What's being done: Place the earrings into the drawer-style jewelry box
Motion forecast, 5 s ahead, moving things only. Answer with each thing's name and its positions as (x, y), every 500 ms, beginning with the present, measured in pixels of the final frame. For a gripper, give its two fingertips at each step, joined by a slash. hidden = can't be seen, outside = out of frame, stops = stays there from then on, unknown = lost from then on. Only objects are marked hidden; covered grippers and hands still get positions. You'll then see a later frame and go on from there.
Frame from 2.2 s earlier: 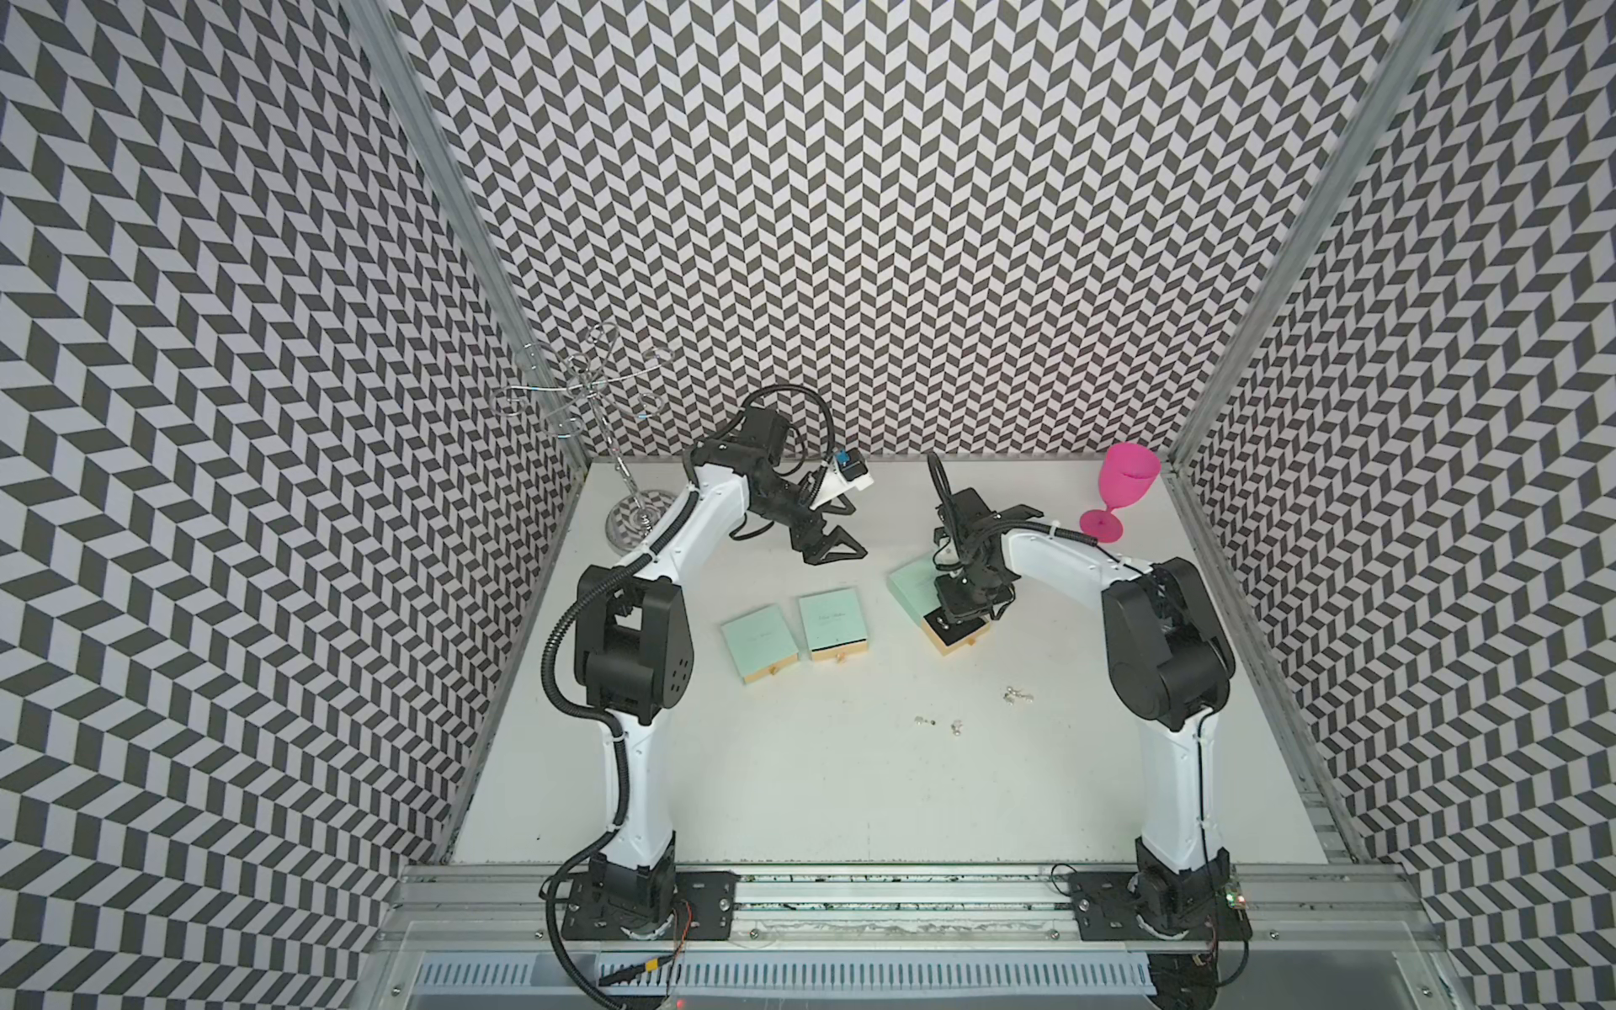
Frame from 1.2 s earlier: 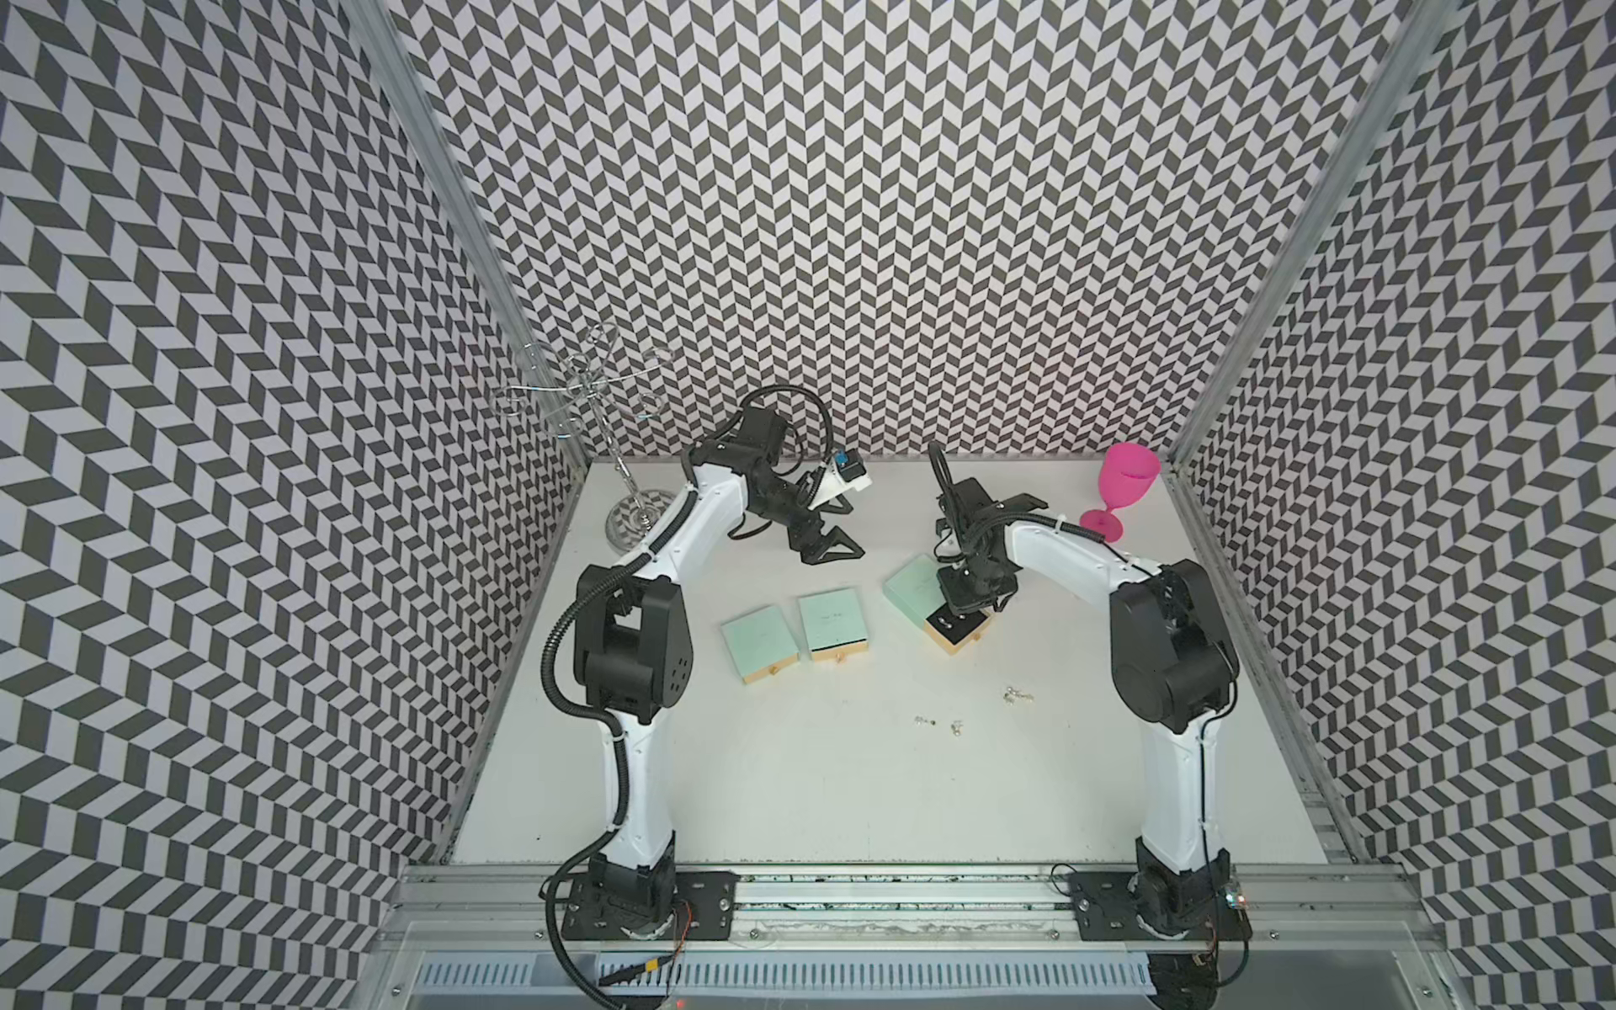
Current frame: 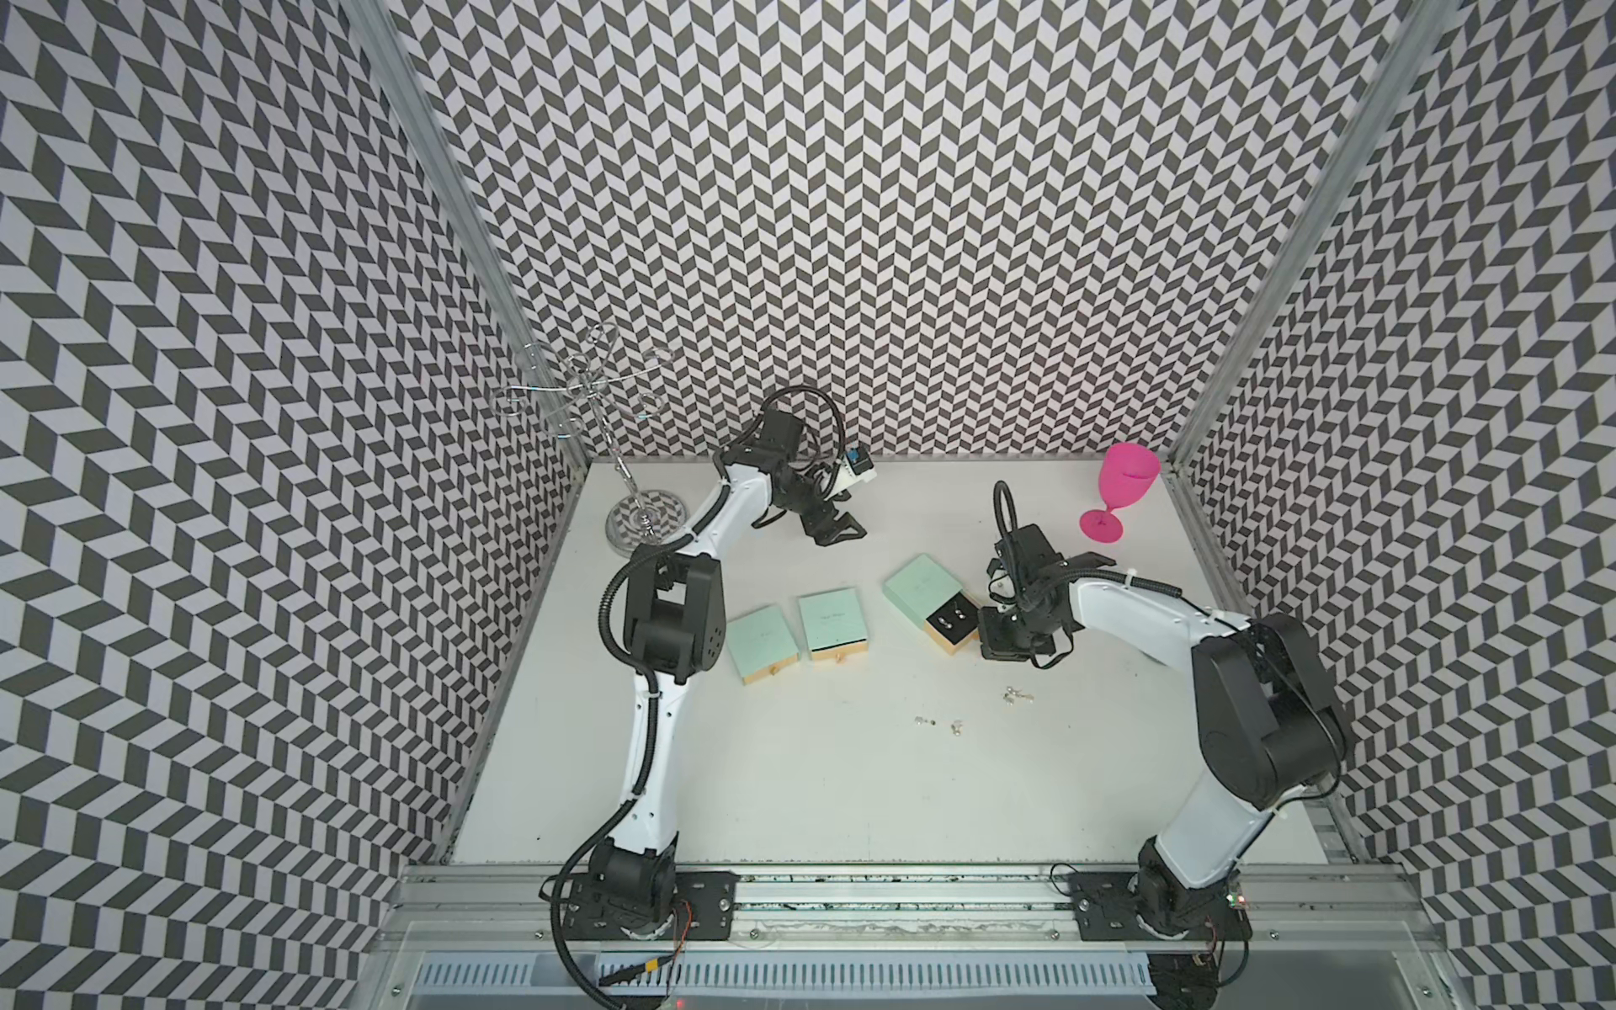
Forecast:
left gripper: (866, 533)/(853, 518) (874, 548)/(863, 534) (882, 563)/(873, 550) (888, 574)/(880, 561) (874, 555)/(866, 543) (848, 543)/(838, 530) (818, 573)/(810, 560) stops
right gripper: (982, 649)/(987, 656) (972, 636)/(976, 644) (962, 623)/(965, 631) (953, 607)/(955, 615) (955, 588)/(959, 595) (941, 591)/(946, 598) (879, 639)/(882, 646) (861, 639)/(865, 646) (858, 635)/(865, 644) (866, 630)/(877, 641) (871, 626)/(884, 638)

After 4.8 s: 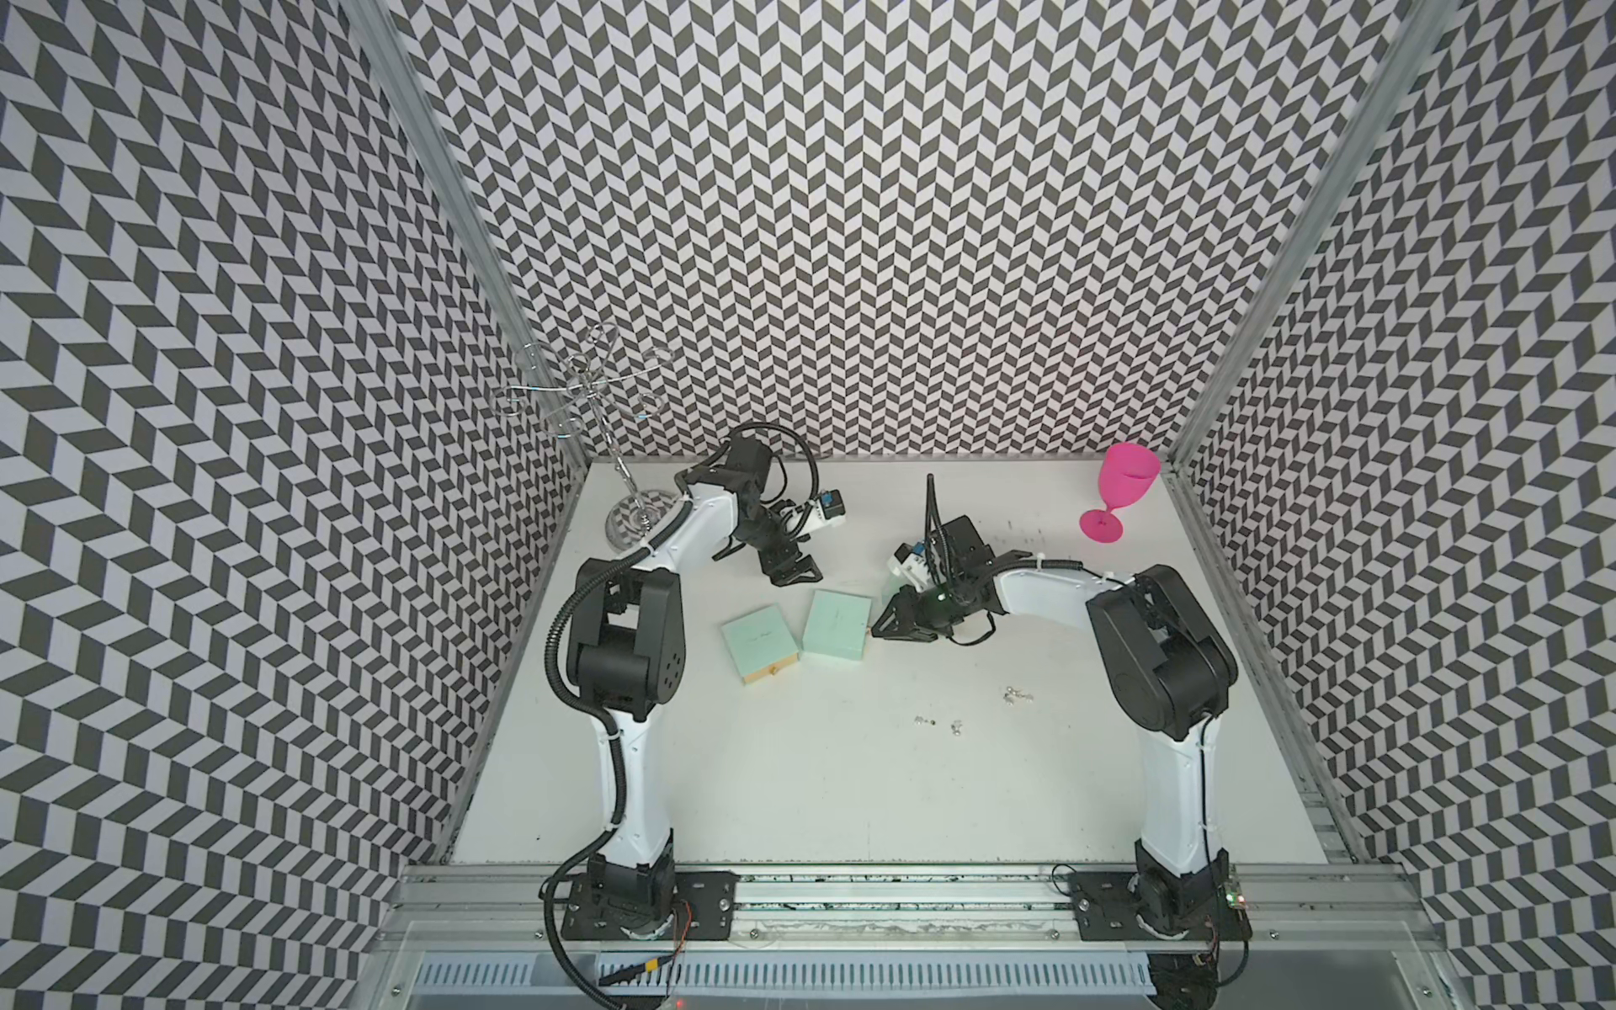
mint drawer jewelry box: (917, 591) (917, 591) (917, 591) (917, 591) (928, 564) (932, 538) stops
left gripper: (823, 578)/(813, 561) (823, 591)/(814, 573) (823, 603)/(816, 586) (826, 606)/(818, 591) (826, 607)/(818, 592) stops
right gripper: (871, 626)/(884, 639) (870, 626)/(884, 638) (869, 626)/(884, 636) (874, 626)/(884, 631) (901, 593)/(907, 599) (910, 583)/(915, 591) (880, 629)/(889, 637) (870, 626)/(882, 634) (866, 631)/(878, 641) stops

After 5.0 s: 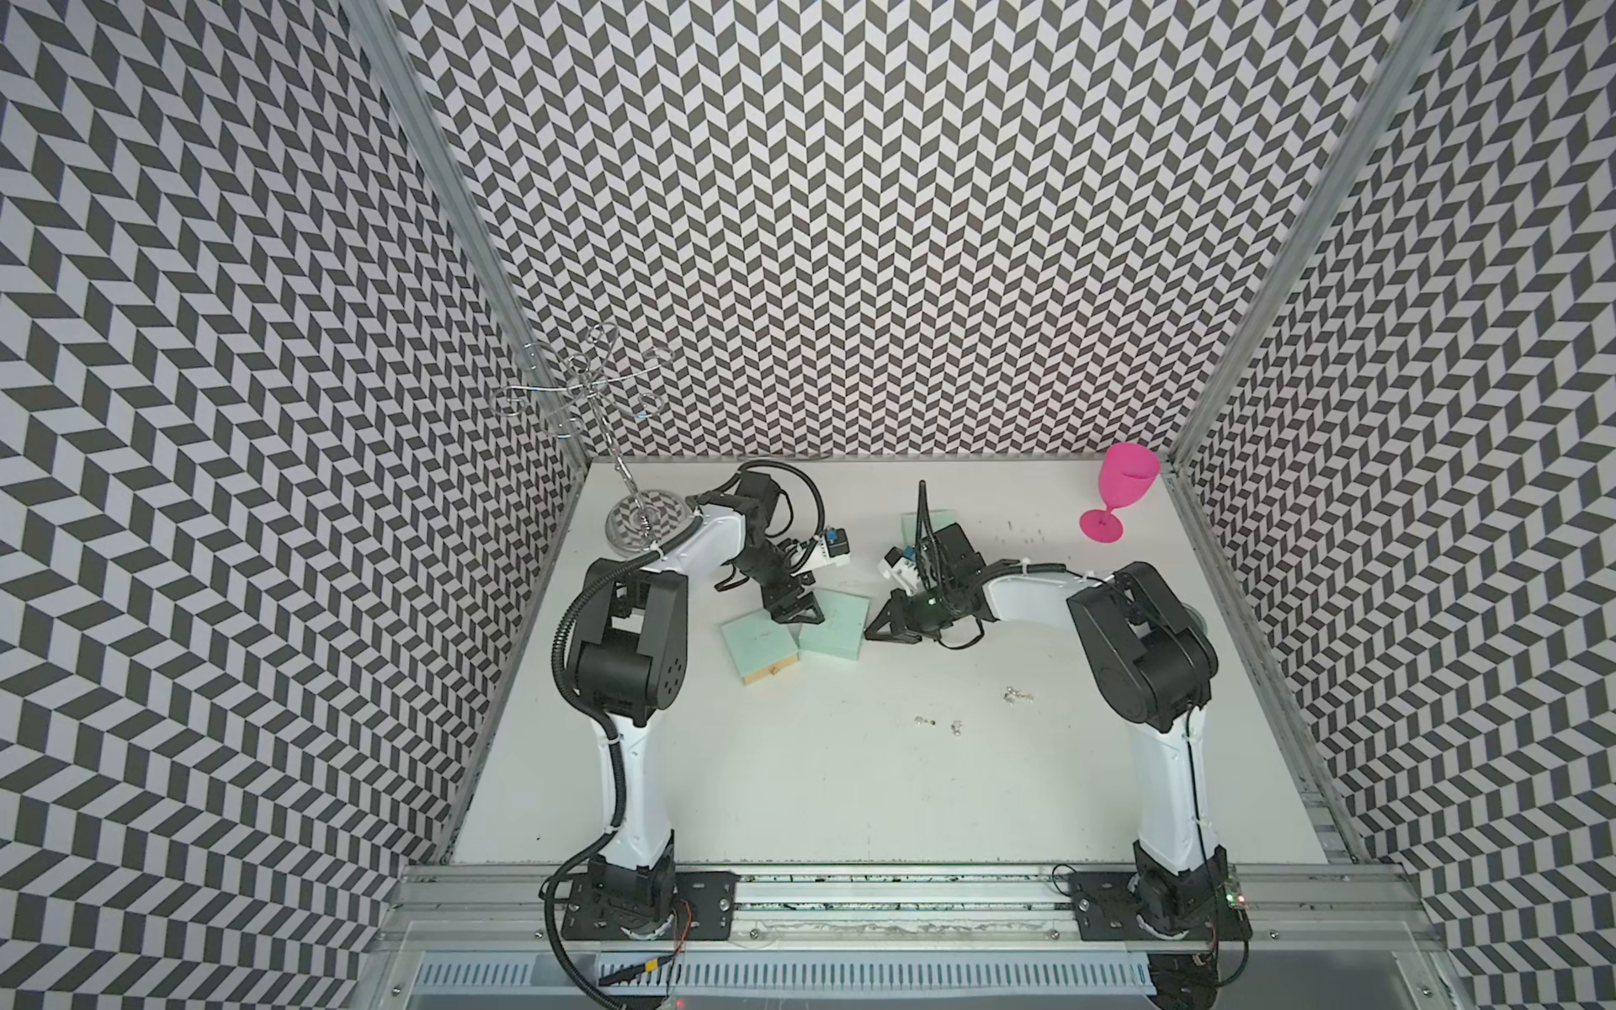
mint drawer jewelry box: (833, 626) (844, 631) (848, 631) (849, 632) (851, 634) (854, 637) stops
left gripper: (823, 619)/(816, 601) (824, 621)/(817, 604) (832, 609)/(824, 593) (838, 627)/(831, 609) (838, 629)/(831, 611) (838, 631)/(831, 614) (838, 631)/(831, 614) (838, 631)/(831, 614) (838, 631)/(831, 614) (839, 625)/(831, 607) (845, 586)/(832, 569)
right gripper: (864, 634)/(869, 639) (874, 641)/(879, 644) (879, 641)/(884, 646) (882, 642)/(887, 647) (887, 644)/(892, 649) (893, 647)/(898, 652) (908, 650)/(911, 656) (916, 654)/(918, 659) (919, 653)/(923, 659) (924, 648)/(932, 656) (967, 659)/(976, 666)

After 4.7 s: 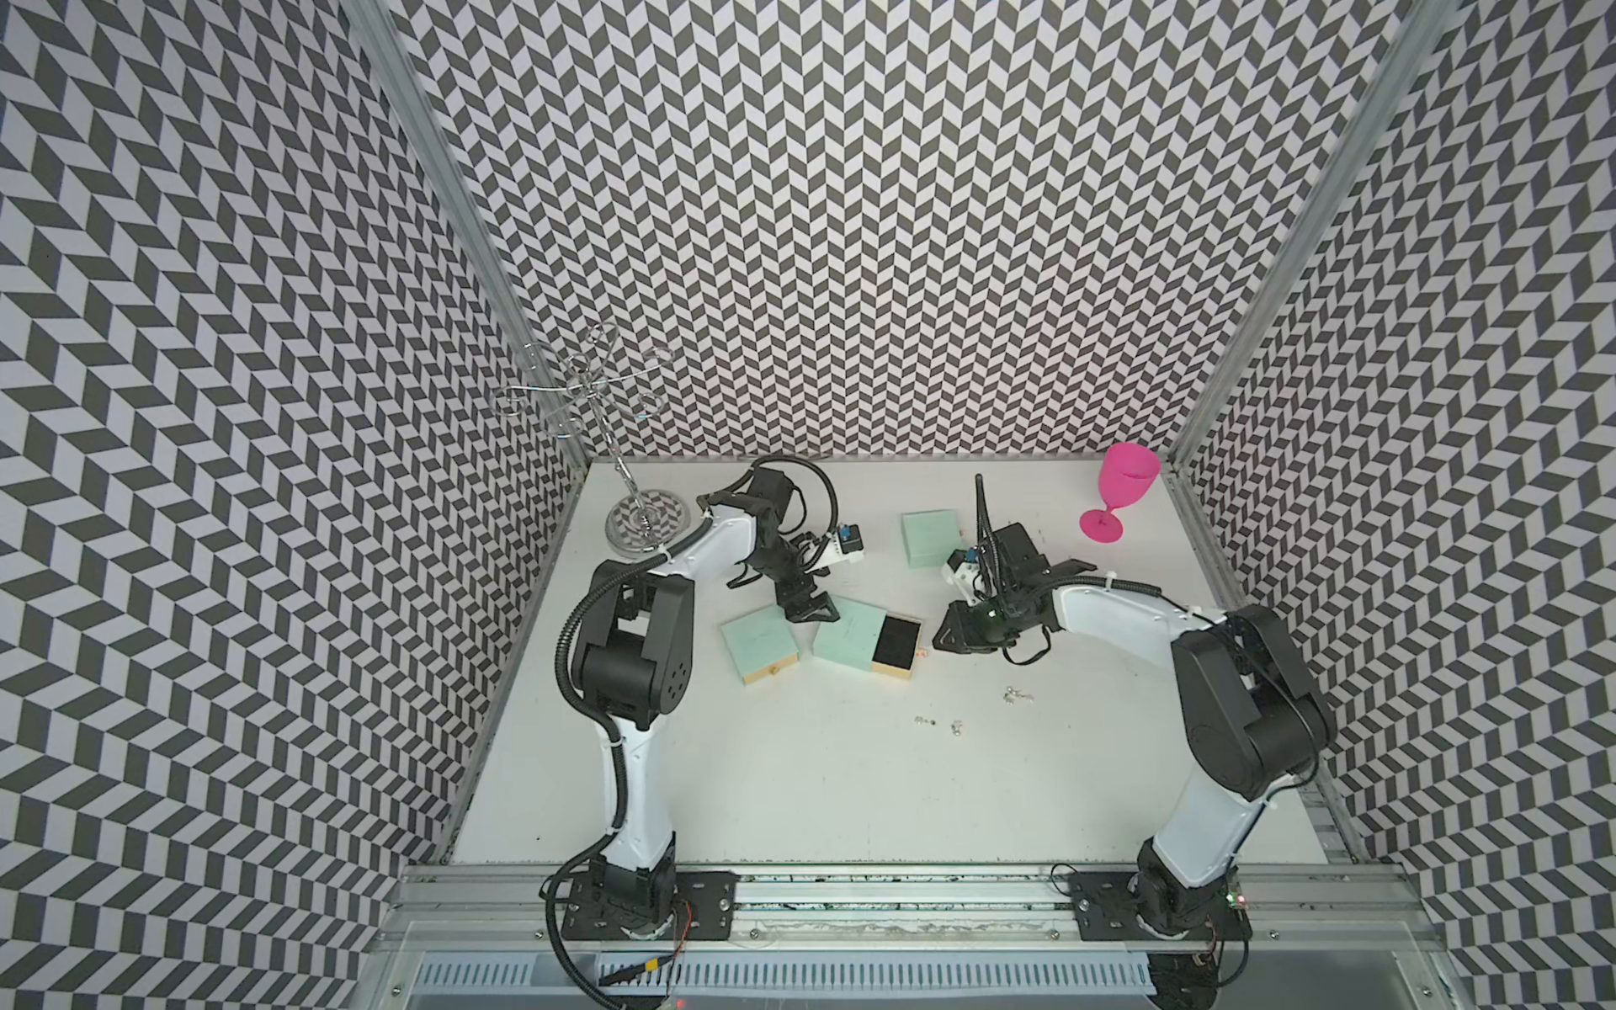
left gripper: (841, 616)/(831, 598) (848, 561)/(833, 543) (844, 561)/(829, 543) (840, 566)/(823, 546) (837, 570)/(819, 548) (836, 571)/(818, 548) stops
right gripper: (932, 644)/(939, 651) (997, 672)/(1007, 679) (983, 691)/(993, 696) (958, 721)/(968, 724) (951, 731)/(961, 733) (954, 730)/(962, 732) (955, 728)/(962, 730) (956, 719)/(965, 721) (957, 710)/(967, 712) (958, 721)/(968, 722) (960, 732)/(970, 732)

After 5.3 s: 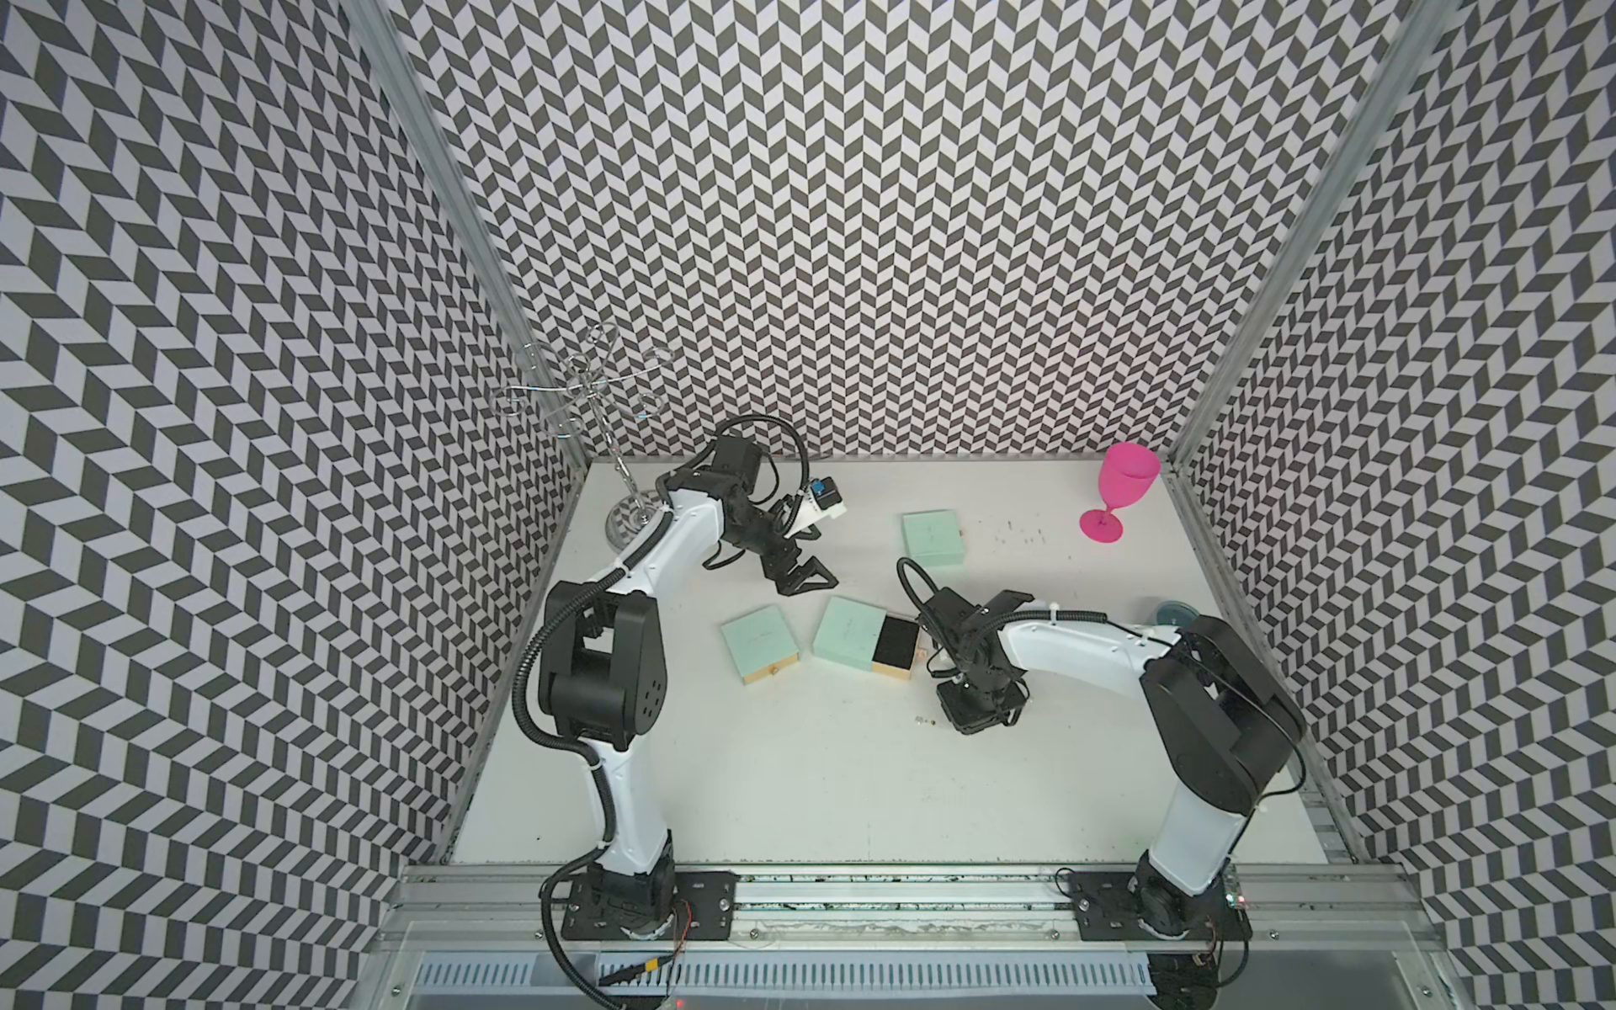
right gripper: (962, 732)/(967, 732) (962, 732)/(967, 732) (949, 699)/(954, 702) (920, 658)/(925, 658) (896, 643)/(901, 643) stops

